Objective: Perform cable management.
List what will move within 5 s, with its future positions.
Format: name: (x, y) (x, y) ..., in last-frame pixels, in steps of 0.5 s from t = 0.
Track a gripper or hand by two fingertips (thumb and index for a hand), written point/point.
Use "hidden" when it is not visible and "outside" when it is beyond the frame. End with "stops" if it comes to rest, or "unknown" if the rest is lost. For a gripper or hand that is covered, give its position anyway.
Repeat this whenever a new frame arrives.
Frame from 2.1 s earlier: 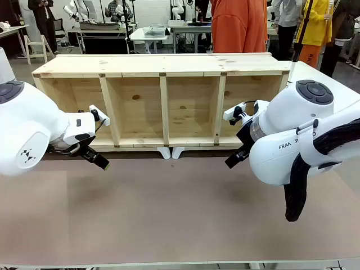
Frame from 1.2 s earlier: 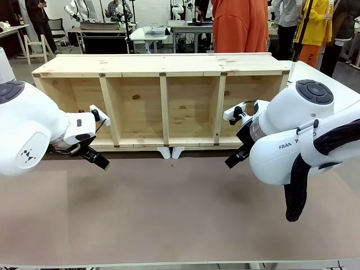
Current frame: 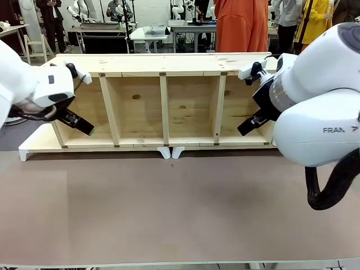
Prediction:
black power cable with plug: hidden (314, 99) (314, 99) (314, 99) (314, 99) (314, 99) (310, 95) (304, 89) (254, 63) (152, 47) hidden
hand on the left: outside outside outside outside (303, 74)/(306, 76) outside (301, 53)/(303, 57) (291, 19)/(294, 23) (190, 16)/(192, 21) (68, 34)/(62, 39) outside
hand on the right: outside outside outside outside outside outside outside (284, 45)/(285, 48) (242, 48)/(242, 52) (177, 52)/(179, 56) outside
robot's left gripper: (91, 131)/(68, 118) (60, 104)/(30, 89) (25, 91)/outside (20, 93)/outside stops
robot's right gripper: (266, 116)/(242, 131) (290, 93)/(261, 107) (319, 80)/(284, 93) stops

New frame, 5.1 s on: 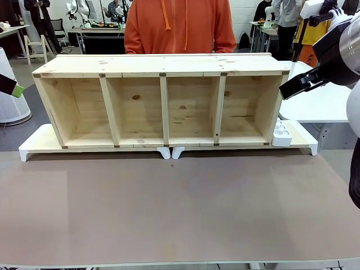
black power cable with plug: hidden hidden hidden hidden hidden (147, 155) (147, 155) (152, 160) (161, 168) (152, 170) (146, 170)

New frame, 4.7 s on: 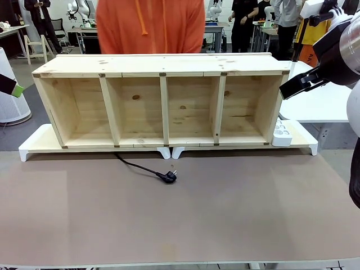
robot's right gripper: (320, 82)/(284, 94) (320, 82)/(284, 94) (320, 82)/(284, 94) (310, 85)/(276, 98) (269, 93)/(241, 108) (232, 111)/(210, 128) (207, 123)/(190, 141) (190, 135)/(176, 155) (184, 143)/(170, 161) (176, 146)/(162, 164) (175, 145)/(162, 164)

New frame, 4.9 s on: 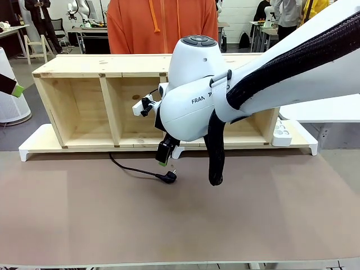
robot's right gripper: (175, 145)/(162, 164) (176, 146)/(163, 164) (167, 154)/(155, 172) (165, 163)/(154, 179) (160, 170)/(150, 186) (163, 172)/(155, 188) (163, 175)/(158, 185) (161, 176)/(156, 184) (160, 180)/(160, 180) stops

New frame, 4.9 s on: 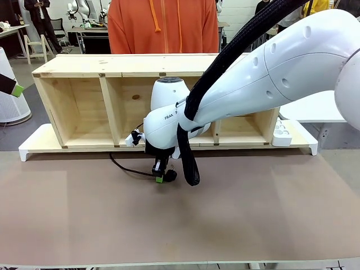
black power cable with plug: (145, 172) (145, 172) (145, 172) (144, 172) (145, 172) (153, 174) (160, 176) (167, 174) (173, 172) (179, 170) (179, 170)
robot's right gripper: (160, 179)/(159, 181) (160, 179)/(159, 181) (160, 179)/(159, 181) (160, 179)/(159, 181) (157, 178)/(155, 181) (162, 181)/(160, 184) (168, 182)/(167, 186) (179, 184)/(177, 188) (195, 185)/(192, 189) (193, 178)/(189, 181) (193, 178)/(190, 182)

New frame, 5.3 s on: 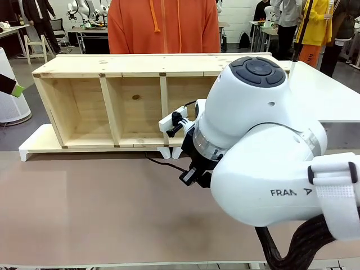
black power cable with plug: (179, 169) (205, 139) (225, 131) (246, 124) (252, 122) (250, 125) (249, 126) (250, 124) (251, 123) (249, 120) (246, 114)
robot's right gripper: (194, 177)/(191, 181) (225, 141)/(221, 143) (265, 121)/(260, 123) (310, 109)/(304, 110) (312, 114)/(307, 114) (309, 116)/(304, 116) (309, 116)/(304, 116) (311, 115)/(306, 115) (314, 112)/(309, 111) (309, 100)/(304, 100) (305, 90)/(300, 90)

